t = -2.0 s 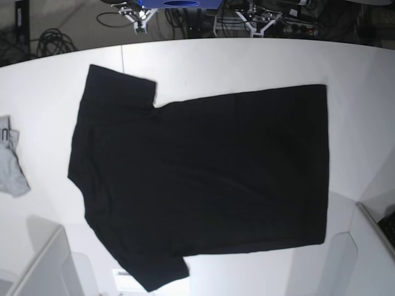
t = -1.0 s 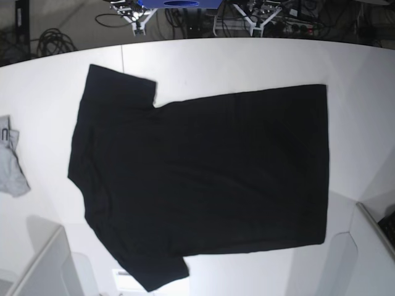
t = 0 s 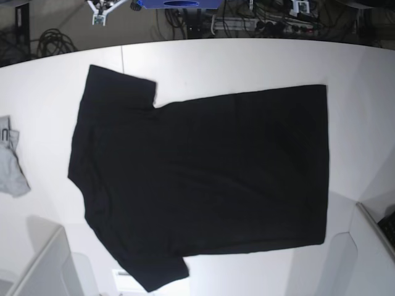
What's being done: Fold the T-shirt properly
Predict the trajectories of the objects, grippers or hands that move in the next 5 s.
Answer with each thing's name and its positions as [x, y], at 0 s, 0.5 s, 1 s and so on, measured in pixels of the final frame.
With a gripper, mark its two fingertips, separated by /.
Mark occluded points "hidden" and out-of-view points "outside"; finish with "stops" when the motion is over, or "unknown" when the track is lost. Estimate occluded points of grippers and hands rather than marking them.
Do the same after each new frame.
black T-shirt: [196, 175] [196, 175] [196, 175] [196, 175] [196, 175] [196, 175] [196, 175] [196, 175] [196, 174] [197, 165] [200, 154]
robot's left gripper: [288, 9]/[288, 9] [299, 30]/[299, 30] [328, 58]/[328, 58] [357, 71]/[347, 77] [356, 77]/[346, 82] [353, 80]/[344, 86] [345, 82]/[330, 94] [326, 97]/[311, 109] [314, 103]/[314, 103] [319, 90]/[318, 90] [320, 69]/[319, 70]
robot's right gripper: [109, 8]/[109, 8] [85, 33]/[84, 33] [82, 84]/[82, 83] [92, 97]/[79, 86] [92, 90]/[80, 79] [102, 89]/[92, 80] [99, 82]/[99, 82] [99, 82]/[98, 82] [95, 82]/[94, 82] [91, 73]/[90, 72] [90, 50]/[90, 50]

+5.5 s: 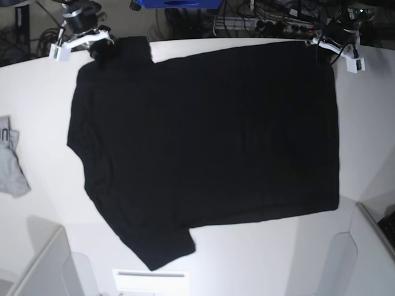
black T-shirt: [203, 142] [205, 151] [208, 160] [208, 166] [209, 171] [209, 171] [209, 171] [209, 171] [209, 171] [209, 171] [208, 166]
robot's left gripper: [318, 64]/[318, 64] [317, 90]/[317, 90] [317, 106]/[316, 106] [317, 117]/[316, 118] [322, 129]/[321, 129] [320, 131]/[320, 132] [329, 129]/[316, 140] [346, 101]/[331, 117] [336, 101]/[324, 117] [335, 105]/[323, 121] [327, 109]/[325, 111]
robot's right gripper: [99, 64]/[98, 63] [96, 104]/[95, 104] [92, 149]/[91, 149] [96, 163]/[96, 163] [101, 183]/[100, 182] [102, 189]/[102, 188] [102, 184]/[93, 177] [61, 141]/[53, 127] [79, 119]/[72, 104] [77, 134]/[72, 119] [71, 134]/[70, 127]

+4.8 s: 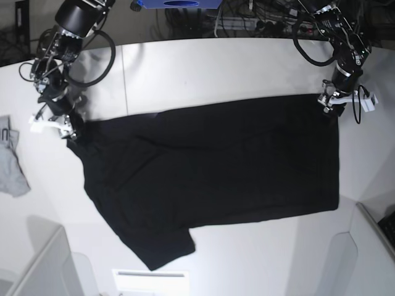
black T-shirt: [209, 171] [207, 157] [205, 140] [204, 123] [205, 120] [206, 117] stops
robot's left gripper: [333, 107]/[324, 121] [331, 102]/[330, 103] [335, 81]/[334, 82] [336, 64]/[336, 65] [336, 59]/[335, 60] [375, 51]/[359, 69] [385, 103]/[371, 115] [360, 126]/[360, 126] [365, 126]/[365, 127] [368, 123]/[368, 123] [374, 121]/[363, 127]
robot's right gripper: [77, 141]/[73, 126] [67, 124]/[67, 122] [60, 97]/[60, 96] [63, 73]/[62, 72] [63, 69]/[63, 68] [56, 79]/[51, 68] [62, 147]/[53, 136] [88, 185]/[78, 175] [111, 214]/[95, 205] [131, 210]/[113, 205] [130, 206]/[122, 204]

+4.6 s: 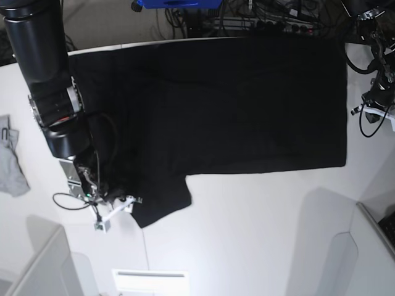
black T-shirt: [206, 115] [206, 115] [206, 115] [206, 115] [206, 115] [206, 115] [204, 115] [203, 114] [201, 111] [199, 103] [199, 96]
robot's left gripper: [369, 123]/[368, 123] [378, 127]/[361, 136] [366, 149]/[343, 161] [352, 164]/[328, 175] [345, 164]/[335, 169] [339, 166]/[339, 167] [341, 172]/[340, 172] [340, 167]/[339, 168] [335, 150]/[334, 150] [349, 140]/[349, 140] [344, 122]/[343, 123]
robot's right gripper: [131, 209]/[114, 205] [129, 206]/[124, 205] [127, 204]/[127, 204] [127, 204]/[127, 204] [127, 204]/[127, 204] [128, 205]/[128, 205] [116, 216]/[116, 216] [100, 210]/[100, 210] [90, 191]/[90, 191] [87, 176]/[87, 176] [70, 163]/[69, 163]

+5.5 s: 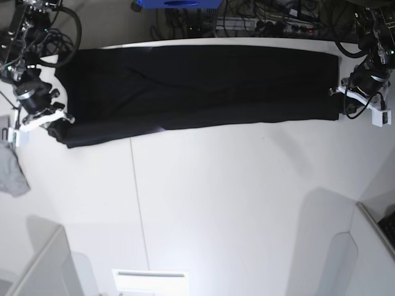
black T-shirt: [198, 89] [201, 87] [203, 84] [204, 83] [204, 83] [204, 83] [206, 97] [205, 109] [205, 116] stops
robot's left gripper: [342, 113]/[341, 113] [354, 105]/[354, 105] [353, 95]/[352, 95] [352, 91]/[351, 91] [355, 90]/[349, 91] [349, 93]/[345, 93] [322, 85]/[322, 85] [329, 118]/[329, 118] [376, 118]/[365, 123] [357, 110]/[335, 120] [335, 121]/[317, 126]
robot's right gripper: [58, 142]/[57, 142] [67, 124]/[66, 124] [70, 101]/[70, 101] [76, 86]/[75, 86] [83, 82]/[75, 75] [93, 97]/[93, 97] [102, 100]/[102, 100] [106, 118]/[106, 118] [124, 121]/[124, 121] [139, 119]/[138, 119] [139, 119]/[138, 119]

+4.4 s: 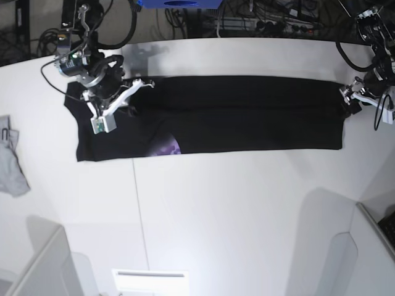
black T-shirt: [205, 116] [205, 116] [205, 116] [212, 115] [220, 115] [202, 116] [198, 116] [194, 117] [191, 117] stops
robot's left gripper: [362, 109]/[340, 119] [342, 120]/[320, 128] [326, 119]/[324, 119] [348, 120]/[346, 120] [329, 117]/[327, 117] [283, 112]/[280, 111] [252, 119]/[250, 118] [234, 121]/[231, 120] [221, 124]/[218, 123] [216, 127]/[213, 126] [213, 126]/[210, 126]

